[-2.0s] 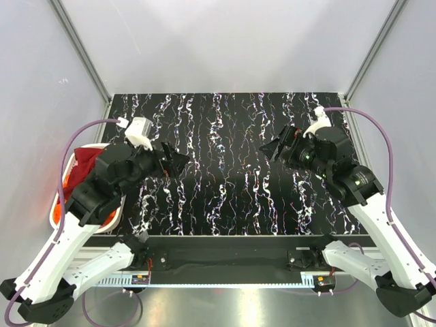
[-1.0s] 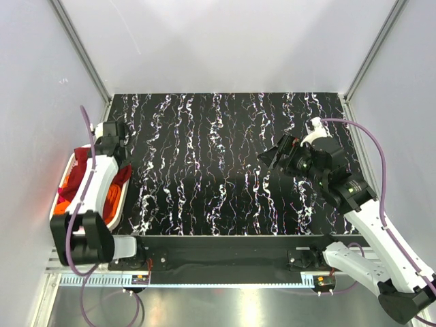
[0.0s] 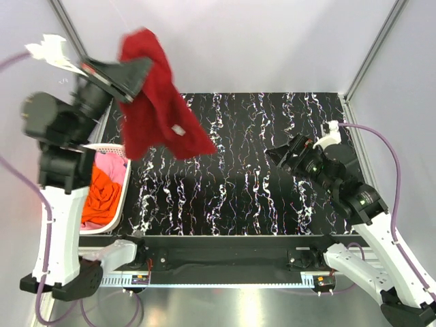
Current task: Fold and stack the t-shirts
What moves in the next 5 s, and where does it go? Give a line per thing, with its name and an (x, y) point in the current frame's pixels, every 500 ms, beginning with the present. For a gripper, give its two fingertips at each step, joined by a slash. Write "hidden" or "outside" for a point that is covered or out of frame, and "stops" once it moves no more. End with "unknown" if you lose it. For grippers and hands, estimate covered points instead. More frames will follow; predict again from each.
dark red t-shirt: (160, 112) (197, 148) (214, 170) (221, 178) (220, 178) (241, 174) (258, 168) (258, 168) (258, 168) (257, 167) (254, 160)
left gripper: (153, 61)/(150, 65) (178, 116)/(178, 122) (181, 152)/(185, 161) (184, 164)/(189, 175) (179, 162)/(183, 173) (175, 156)/(178, 168) (186, 163)/(190, 173) (203, 178)/(206, 189) (207, 185)/(210, 194) (203, 188)/(204, 191) (190, 159)/(188, 163)
right gripper: (266, 151)/(278, 166) (265, 159)/(276, 170) (264, 165)/(274, 172) (253, 189)/(265, 201) (255, 194)/(260, 200) (286, 167)/(290, 171) (293, 142)/(302, 151) (276, 177)/(283, 191) (266, 174)/(273, 187) (266, 178)/(272, 190) (292, 177)/(297, 184)

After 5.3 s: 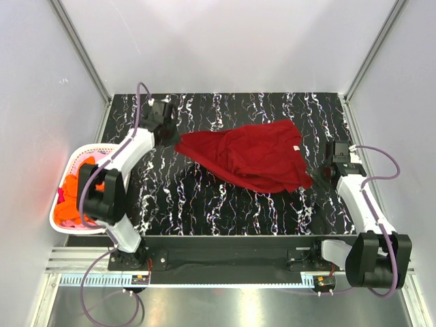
dark red t-shirt: (252, 155) (243, 150) (240, 149) (242, 150) (244, 149) (245, 149) (245, 149) (244, 148) (241, 145) (236, 143) (234, 146)
left gripper: (181, 140)/(178, 143) (172, 112)/(169, 116) (167, 97)/(164, 101) (171, 90)/(168, 94) (183, 101)/(178, 109) (204, 144)/(195, 150) (217, 170)/(206, 175) (207, 171)/(204, 173) (177, 145)/(174, 148) (171, 161)/(169, 164) (170, 172)/(165, 176)
right gripper: (311, 176)/(313, 180) (333, 145)/(335, 149) (336, 144)/(339, 149) (330, 156)/(332, 161) (328, 159)/(331, 164) (321, 166)/(324, 171) (318, 169)/(320, 174) (319, 170)/(321, 174) (325, 153)/(327, 158) (321, 155)/(323, 160) (316, 165)/(319, 172)

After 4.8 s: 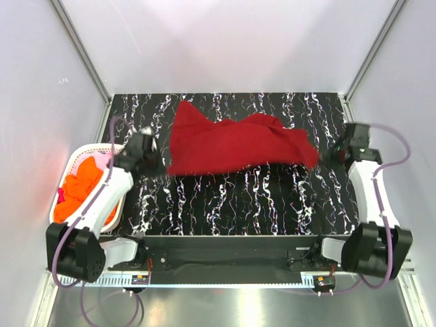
dark red t-shirt: (234, 142) (234, 151) (235, 159) (235, 159) (235, 159) (235, 159) (235, 159) (235, 157) (234, 147) (241, 139) (237, 159)
left gripper: (168, 170)/(166, 173) (171, 175)/(165, 180) (174, 180)/(165, 186) (176, 179)/(166, 185) (177, 177)/(167, 184) (174, 176)/(164, 190) (177, 187)/(169, 206) (176, 191)/(170, 204) (167, 164)/(164, 169) (143, 123)/(141, 128) (159, 103)/(155, 109)
right gripper: (319, 157)/(321, 161) (312, 175)/(316, 184) (307, 192)/(312, 204) (309, 197)/(313, 205) (312, 197)/(314, 203) (318, 182)/(319, 187) (316, 181)/(317, 185) (315, 176)/(317, 180) (324, 150)/(326, 155) (337, 117)/(340, 122) (342, 103)/(344, 109)

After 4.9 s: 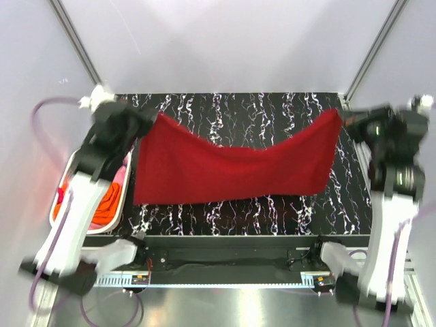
dark red t-shirt: (235, 167) (248, 105) (252, 115) (242, 163) (241, 165) (239, 164) (238, 161) stops
left gripper: (157, 112)/(154, 119) (169, 39)/(166, 44) (160, 137)/(157, 141) (167, 195)/(164, 198) (167, 195)/(164, 198) (166, 186)/(163, 191) (167, 181)/(164, 186) (167, 179)/(164, 184) (167, 176)/(164, 181) (169, 175)/(166, 180) (173, 175)/(169, 180)
right gripper: (339, 112)/(341, 118) (360, 39)/(362, 44) (354, 123)/(356, 127) (324, 194)/(326, 198) (324, 181)/(326, 185) (317, 169)/(319, 173) (312, 159)/(314, 162) (309, 151)/(312, 154) (307, 148)/(309, 151) (303, 147)/(306, 150) (301, 146)/(304, 150)

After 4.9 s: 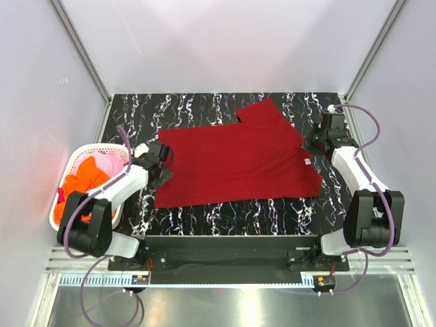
left gripper: (172, 174)/(169, 179) (174, 178)/(169, 183) (179, 170)/(168, 178) (196, 177)/(185, 179) (200, 178)/(188, 180) (200, 179)/(188, 181) (199, 180)/(188, 181) (199, 179)/(188, 181) (198, 179)/(187, 182) (198, 181)/(187, 184) (207, 167)/(195, 170)
right gripper: (301, 146)/(304, 149) (300, 150)/(303, 153) (293, 149)/(302, 155) (275, 153)/(286, 156) (267, 161)/(279, 162) (268, 156)/(275, 157) (266, 154)/(271, 156) (262, 155)/(267, 157) (261, 155)/(265, 157) (256, 156)/(259, 161) (259, 141)/(268, 144)

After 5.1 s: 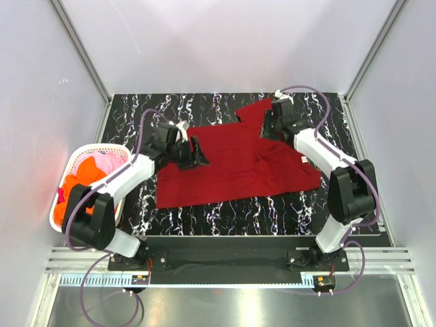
left gripper: (210, 163)/(197, 167) (246, 157)/(233, 159) (256, 149)/(246, 152) (261, 152)/(257, 154) (260, 153)/(257, 155) (259, 153)/(256, 155) (260, 152)/(258, 153) (263, 147)/(260, 149) (262, 146)/(259, 149) (255, 155)/(252, 158) (255, 158)/(250, 161)
right gripper: (260, 137)/(270, 140) (280, 138)/(290, 143) (278, 140)/(288, 143) (277, 140)/(288, 142) (278, 138)/(287, 143) (279, 141)/(288, 145) (277, 142)/(287, 146) (278, 142)/(288, 146) (280, 137)/(290, 142) (280, 147)/(289, 151) (276, 144)/(286, 148)

